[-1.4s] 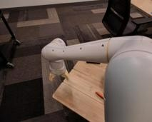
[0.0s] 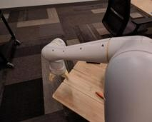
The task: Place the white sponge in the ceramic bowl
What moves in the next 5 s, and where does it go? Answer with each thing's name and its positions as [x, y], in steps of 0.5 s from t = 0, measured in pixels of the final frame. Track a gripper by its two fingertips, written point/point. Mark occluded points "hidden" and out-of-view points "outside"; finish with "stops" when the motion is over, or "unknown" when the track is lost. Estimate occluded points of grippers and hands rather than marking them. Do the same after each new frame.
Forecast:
robot's right gripper: [53, 80]/[68, 79] [53, 80]/[68, 79] [53, 80]/[68, 79] [53, 80]/[68, 79] [53, 80]/[68, 79] [53, 80]/[68, 79] [65, 77]/[80, 78] [86, 76]/[101, 81] [89, 77]/[104, 83] [94, 77]/[109, 84] [95, 76]/[109, 85]

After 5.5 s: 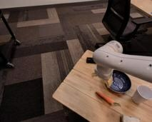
robot's right gripper: [95, 76]/[109, 85] [95, 77]/[110, 85] [117, 80]/[131, 92] [118, 79]/[133, 91] [118, 79]/[132, 91] [118, 79]/[132, 92] [118, 79]/[132, 92] [118, 79]/[132, 92] [116, 83]/[135, 89] [120, 96]/[137, 93] [127, 115]/[139, 104]

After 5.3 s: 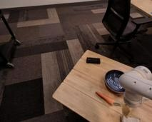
white sponge: [130, 121] [130, 121] [130, 121] [130, 121] [130, 121] [130, 121] [127, 116] [122, 107] [120, 101] [119, 91] [119, 75]
robot's right gripper: [128, 116]/[139, 104] outside/[136, 108] outside/[132, 108] outside/[131, 111] outside/[131, 113] outside/[130, 114] outside/[133, 121] [123, 105]/[123, 103] [124, 104]/[123, 102] [120, 88]/[120, 87] [121, 73]/[121, 72]

